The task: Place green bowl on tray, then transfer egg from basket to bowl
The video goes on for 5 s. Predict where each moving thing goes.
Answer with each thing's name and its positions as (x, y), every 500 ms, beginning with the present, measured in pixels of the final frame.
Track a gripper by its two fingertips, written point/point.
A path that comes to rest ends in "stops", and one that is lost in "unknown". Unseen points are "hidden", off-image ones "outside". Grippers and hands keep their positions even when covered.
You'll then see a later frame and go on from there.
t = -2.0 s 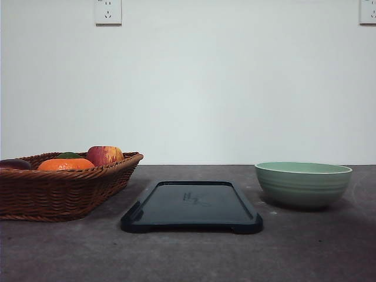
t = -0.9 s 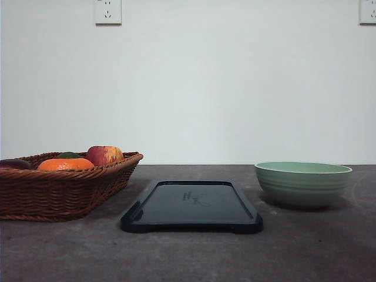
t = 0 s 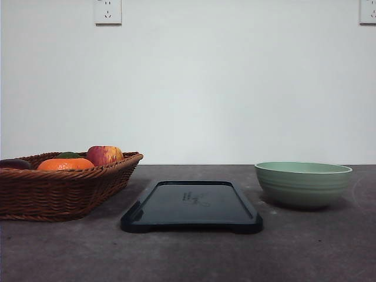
green bowl: (303, 185) (303, 185) (303, 185) (303, 185) (300, 180) (263, 119) (210, 109) (189, 170) (188, 180) stops
robot's left gripper: outside outside outside/(6, 64) stops
robot's right gripper: outside (375, 91)/outside (359, 95)/outside (331, 140)/(354, 147) (338, 189)/(338, 189) (293, 123)/(293, 123) (237, 116)/(237, 116) (221, 173)/(221, 173) (218, 176)/(230, 179) (217, 102)/(228, 105) (277, 116)/(290, 118)

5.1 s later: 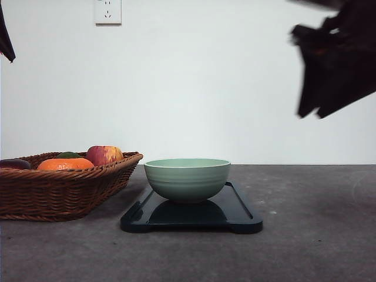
brown egg: hidden hidden hidden hidden hidden hidden (65, 156) (114, 80) (164, 87) (182, 134) (182, 166)
robot's left gripper: outside/(8, 64) (20, 100)/(46, 92) (49, 141)/(73, 138) (52, 172)/(77, 170) (52, 188)/(76, 186) (61, 186)/(69, 186) (68, 159)/(76, 158) (119, 84)/(126, 81) (172, 92)/(179, 88) (185, 144)/(192, 142) (186, 178)/(194, 176)
robot's right gripper: (299, 117)/(312, 118) (341, 82)/(355, 85) stops

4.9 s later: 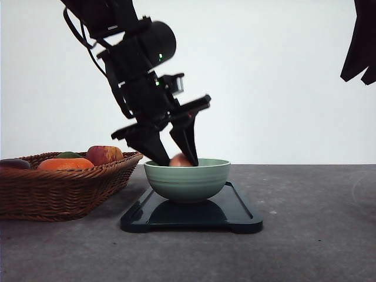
robot's left gripper: (186, 172)/(194, 170) (188, 189)/(201, 187) (190, 170)/(209, 164) (178, 74)/(196, 64) (94, 60)/(114, 50) (28, 105)/(50, 95) (39, 99)/(39, 99) (14, 89)/(14, 89) outside outside outside
robot's right gripper: (340, 82)/(356, 85) (340, 82)/(356, 85) (340, 82)/(356, 85) (340, 82)/(356, 85) (340, 82)/(356, 85) (343, 84)/(357, 87) (344, 80)/(345, 80) stops

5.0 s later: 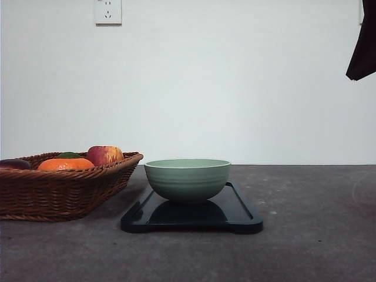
robot's right gripper: (345, 80)/(346, 80) outside outside outside stops

